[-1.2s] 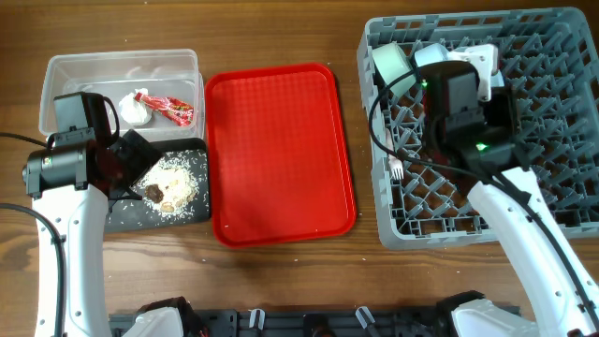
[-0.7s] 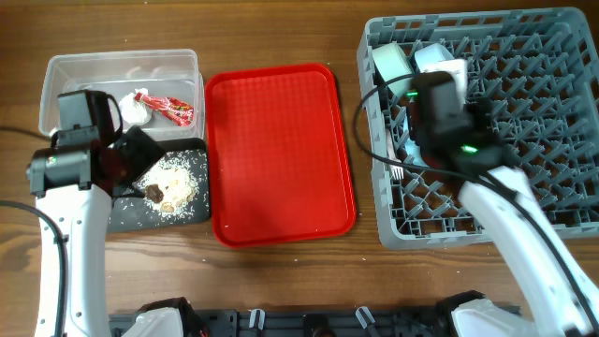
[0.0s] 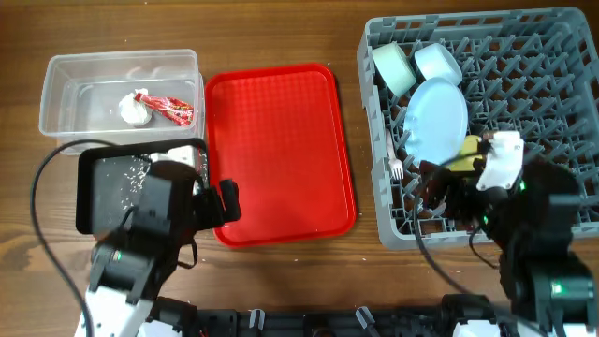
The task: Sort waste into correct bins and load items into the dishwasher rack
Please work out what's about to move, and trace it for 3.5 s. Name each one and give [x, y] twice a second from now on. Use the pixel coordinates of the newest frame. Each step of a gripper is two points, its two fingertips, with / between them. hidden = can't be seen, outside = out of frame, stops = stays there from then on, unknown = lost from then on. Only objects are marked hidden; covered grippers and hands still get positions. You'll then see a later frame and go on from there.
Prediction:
robot's left gripper: [187, 194]/[235, 186] [187, 193]/[235, 185] [187, 194]/[235, 186] [187, 194]/[235, 186] [187, 194]/[235, 186] [173, 176]/[218, 173] [165, 178]/[213, 179] [165, 178]/[213, 179]
robot's right gripper: [423, 162]/[473, 160] [414, 162]/[461, 162] [436, 163]/[491, 159] [425, 173]/[474, 169] stops

